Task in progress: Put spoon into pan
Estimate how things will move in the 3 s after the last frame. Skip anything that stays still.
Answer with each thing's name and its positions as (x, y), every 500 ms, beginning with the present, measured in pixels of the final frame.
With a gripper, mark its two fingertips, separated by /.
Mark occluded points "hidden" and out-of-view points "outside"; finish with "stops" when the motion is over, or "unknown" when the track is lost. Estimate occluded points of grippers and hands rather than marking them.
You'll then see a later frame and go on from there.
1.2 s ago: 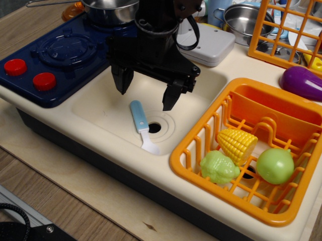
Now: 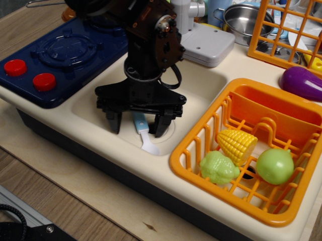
white spoon with blue handle: (143, 127) (136, 119) (128, 110) (102, 68) (73, 29) (46, 2) hidden
black robot gripper: (117, 134)/(156, 137) (117, 124)/(146, 128) (118, 113)/(135, 119) (92, 69)/(110, 79) (76, 43)/(95, 54) outside outside

